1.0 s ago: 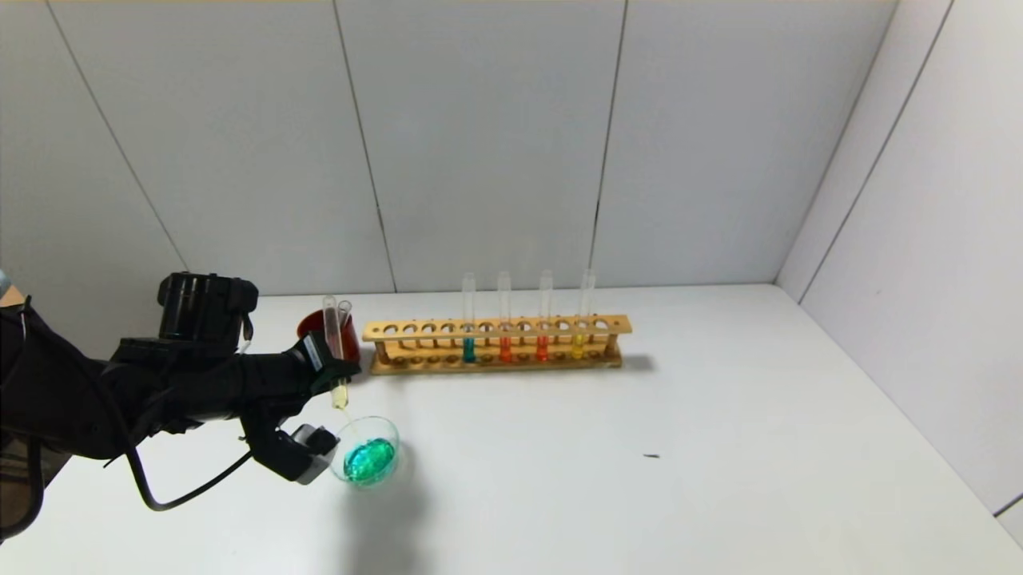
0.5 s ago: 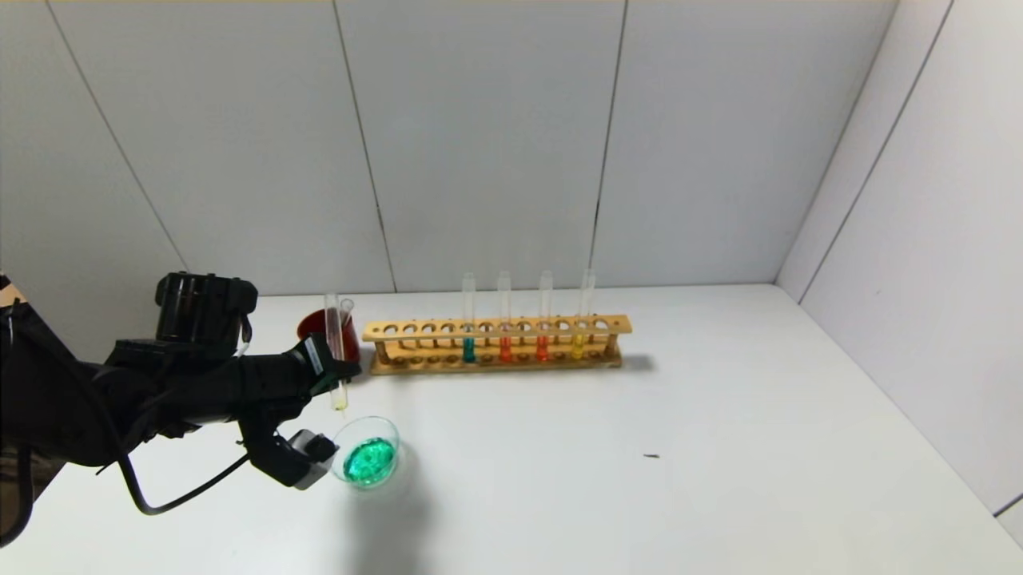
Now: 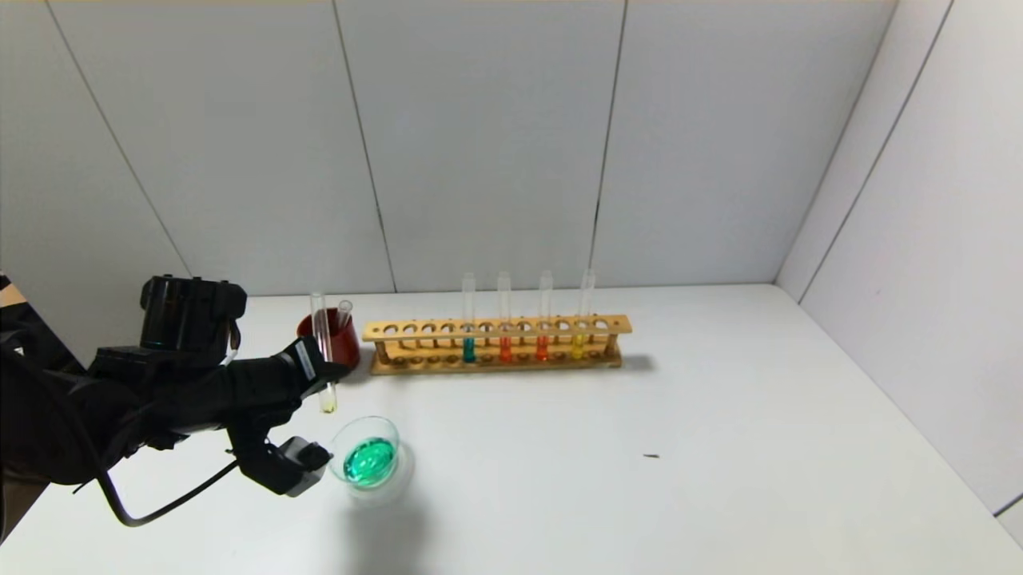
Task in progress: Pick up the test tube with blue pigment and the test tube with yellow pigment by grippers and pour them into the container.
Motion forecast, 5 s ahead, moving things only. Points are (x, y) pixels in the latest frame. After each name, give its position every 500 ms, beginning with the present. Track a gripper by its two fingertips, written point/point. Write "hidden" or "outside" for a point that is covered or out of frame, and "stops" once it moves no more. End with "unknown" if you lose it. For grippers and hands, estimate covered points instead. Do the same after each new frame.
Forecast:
test tube with yellow pigment residue: (323, 353) (328, 348) (329, 340) (302, 320) (274, 301) (269, 265) (294, 267) (322, 287) (333, 300) (339, 311) (342, 321)
robot's left gripper: (343, 368)/(335, 375) (348, 364)/(340, 371) (349, 357)/(341, 363) (315, 289)/(312, 302) (277, 270)/(284, 282) (273, 232)/(284, 239) (297, 235)/(308, 240) (325, 258)/(335, 263) (334, 269)/(343, 273) (335, 279)/(344, 283) (326, 269)/(356, 282)

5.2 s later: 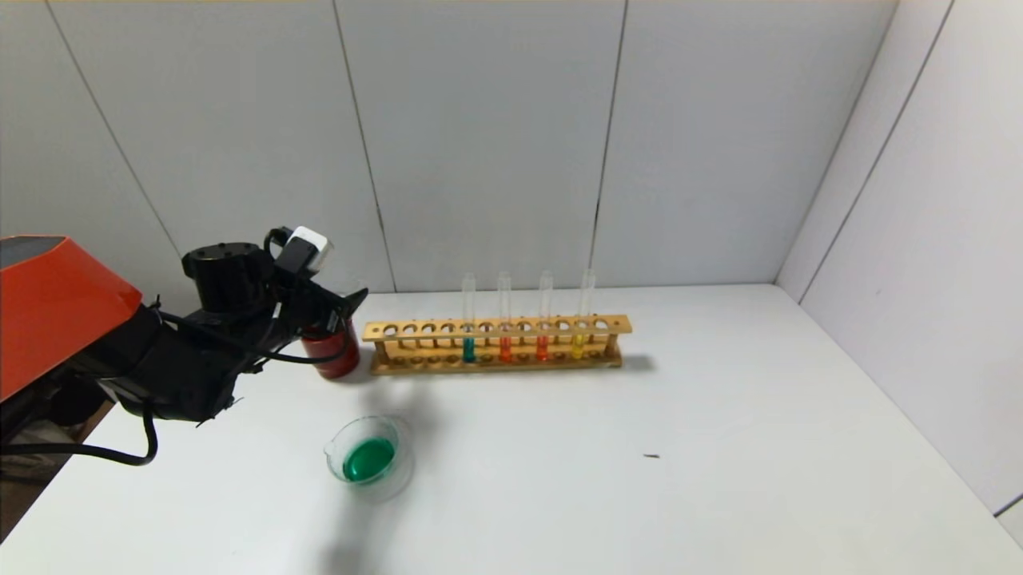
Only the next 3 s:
robot's left gripper: (318, 264)/(364, 285) (299, 230)/(361, 258) (174, 173)/(270, 207) outside/(81, 316) outside/(26, 547) outside outside

